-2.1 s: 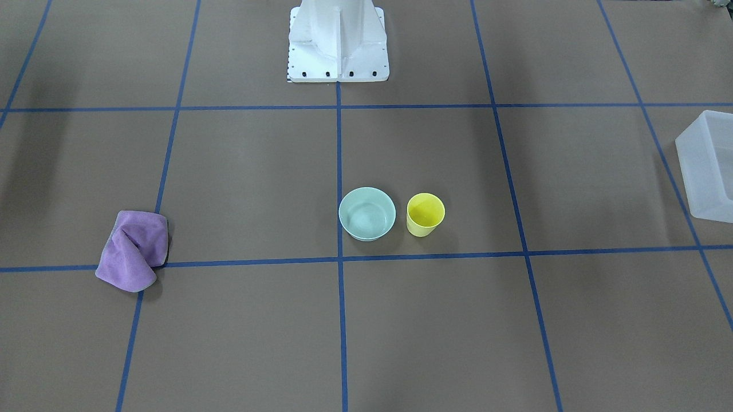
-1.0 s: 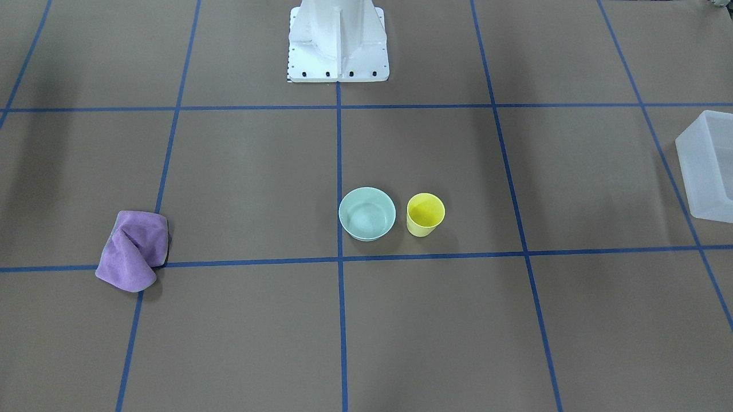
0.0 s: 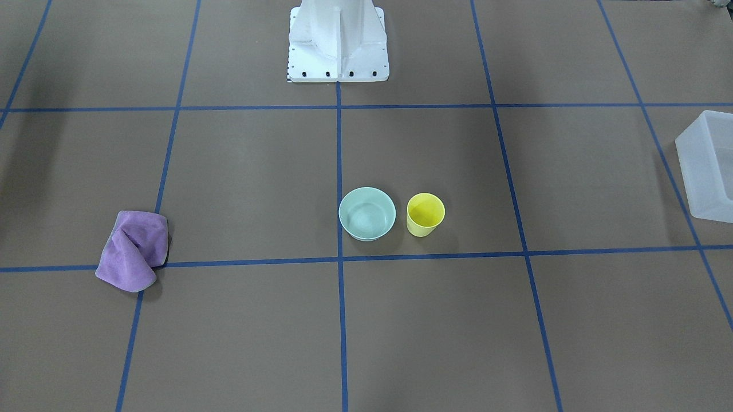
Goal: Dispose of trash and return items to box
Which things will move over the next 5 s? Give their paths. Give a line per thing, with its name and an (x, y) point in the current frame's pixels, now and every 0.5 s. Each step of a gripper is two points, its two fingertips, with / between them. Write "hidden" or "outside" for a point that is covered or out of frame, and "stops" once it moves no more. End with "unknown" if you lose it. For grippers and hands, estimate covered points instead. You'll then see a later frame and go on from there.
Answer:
yellow cup: (425, 214) (425, 214) (425, 214) (425, 214) (424, 214) (423, 214) (469, 205) (581, 192) (693, 178) hidden hidden
robot's left gripper: outside outside (620, 179)/(574, 165) (477, 220)/(435, 209) (452, 219)/(421, 211) (447, 218)/(435, 216) (449, 205)/(448, 205) (587, 188)/(586, 188) outside outside outside

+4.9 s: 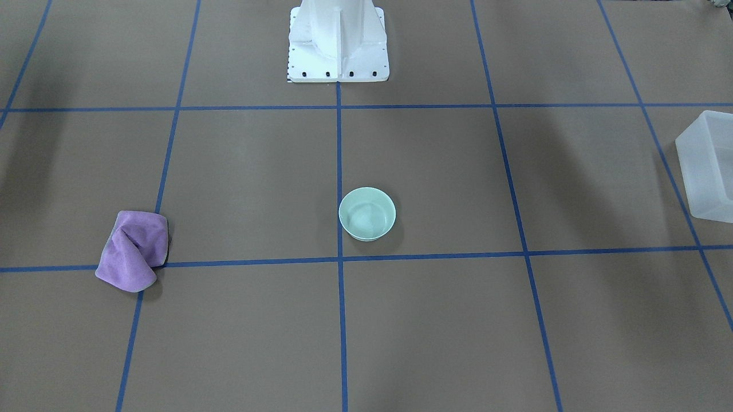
robot's left gripper: outside outside outside outside outside (682, 188)/(637, 180) (514, 190)/(472, 184) (446, 207)/(407, 203) (414, 207)/(382, 204) (395, 214)/(389, 213) (385, 208)/(385, 208)

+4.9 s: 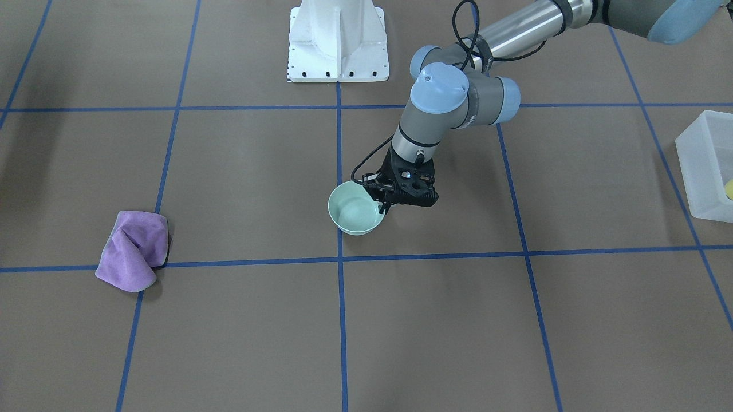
mint green bowl: (356, 207) (410, 203) (563, 199) (646, 197) hidden hidden hidden hidden hidden hidden hidden
robot's left gripper: (384, 210)/(384, 210) (430, 207)/(429, 207) (577, 206)/(576, 206) outside outside outside outside outside outside outside outside

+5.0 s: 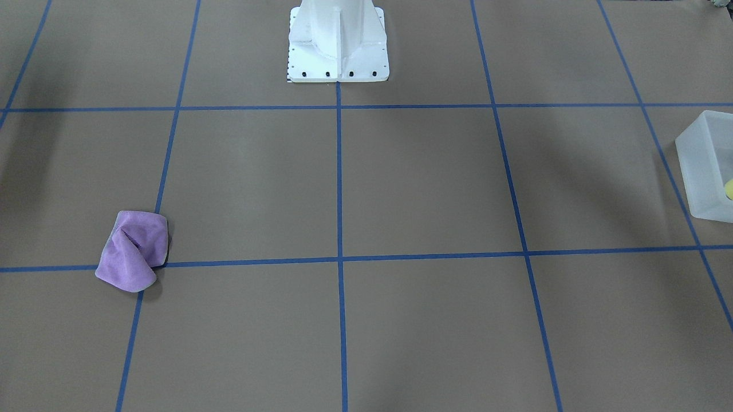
purple cloth: (133, 250) (133, 250) (133, 250) (133, 250) (133, 250) (133, 250) (133, 250) (133, 250) (133, 250) (130, 249) (107, 242)
robot's left gripper: outside outside outside outside/(720, 128) outside/(723, 111) outside/(726, 110) stops
robot's right gripper: outside outside outside outside outside outside (95, 218)/(49, 214) (152, 240)/(113, 234) (141, 239)/(119, 235) (140, 235)/(121, 232) (136, 233)/(129, 232)

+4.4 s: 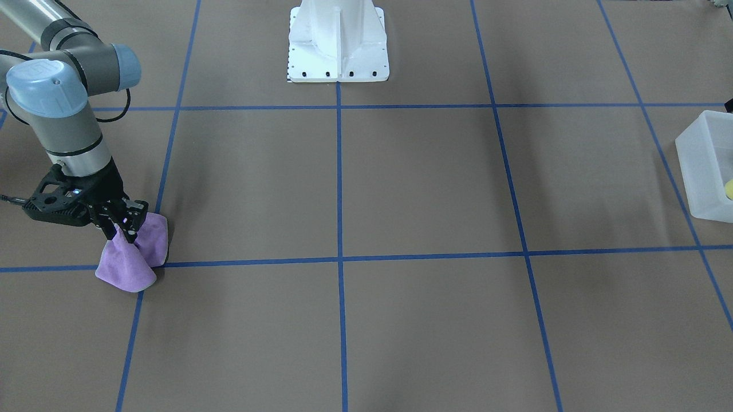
purple cloth: (133, 250) (110, 243) (87, 236) (64, 229) hidden hidden hidden hidden hidden hidden hidden
robot's right gripper: (140, 236)/(121, 233) (137, 234)/(128, 232) (131, 224)/(129, 224) (53, 207)/(52, 207) outside outside outside outside outside outside outside

